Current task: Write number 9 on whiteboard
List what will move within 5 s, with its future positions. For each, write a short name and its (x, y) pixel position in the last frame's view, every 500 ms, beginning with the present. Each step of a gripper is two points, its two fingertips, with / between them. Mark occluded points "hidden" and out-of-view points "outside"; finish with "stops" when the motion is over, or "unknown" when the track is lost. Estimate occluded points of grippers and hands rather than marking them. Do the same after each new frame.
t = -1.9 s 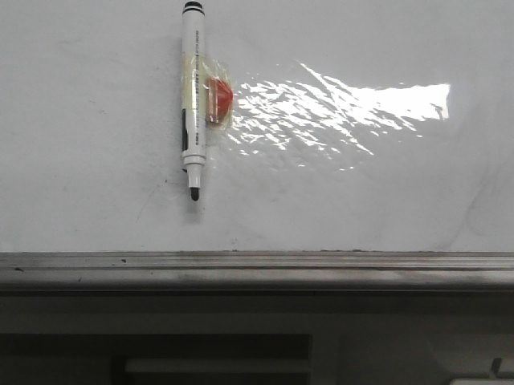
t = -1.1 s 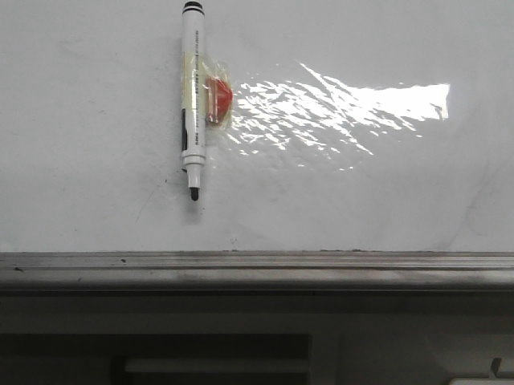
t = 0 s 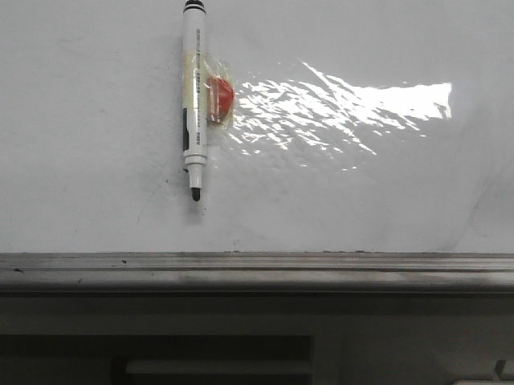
white marker with taped red magnet: (197, 100) (197, 100) (197, 100) (197, 100) (202, 98) (216, 121) (221, 135) (217, 144) (210, 160) (255, 125) (334, 56)
left black gripper: outside outside (35, 122)/(0, 146) (202, 124)/(139, 148) (205, 162)/(180, 164) (154, 217)/(146, 183) (134, 237)/(133, 188) (131, 244)/(132, 194) (124, 267)/(125, 215) outside outside
right black gripper: outside outside outside outside outside outside (273, 72)/(353, 56) (162, 101)/(262, 87) (148, 118)/(241, 105) outside outside

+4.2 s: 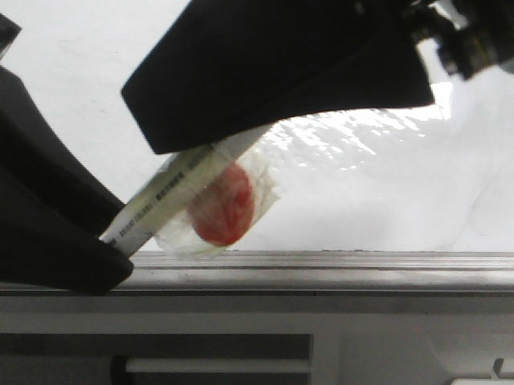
white marker with taped red magnet: (207, 167) (286, 97) (366, 28) (393, 5) (387, 14) (398, 12) (422, 56) (412, 85) (341, 29) (294, 75) (296, 72)
left black gripper: (121, 277)/(122, 224) outside outside outside outside outside outside outside (108, 145)/(78, 105) (242, 253)/(209, 148) (251, 225)/(224, 158)
right black gripper: (143, 124)/(233, 112) outside outside outside (380, 3)/(398, 0) (383, 5)/(402, 0) outside (411, 127)/(443, 116) outside (265, 45)/(308, 19) (261, 42)/(305, 18)

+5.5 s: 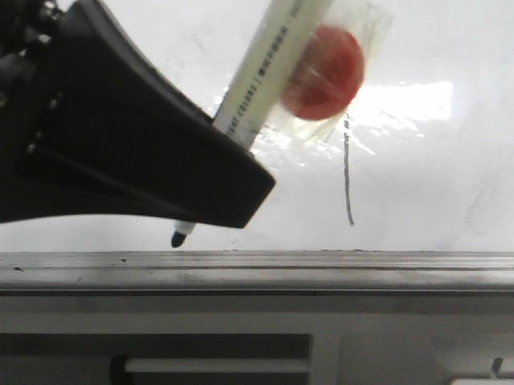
white marker with taped red magnet: (281, 56) (215, 22) (182, 65) (182, 85) (181, 91) (182, 91) (184, 91) stops
left black gripper: (259, 201)/(221, 164) (239, 93)/(201, 100) (206, 126)/(175, 133) (216, 136)/(170, 146) (205, 105)/(118, 139) (42, 47)/(0, 92) outside outside outside outside outside

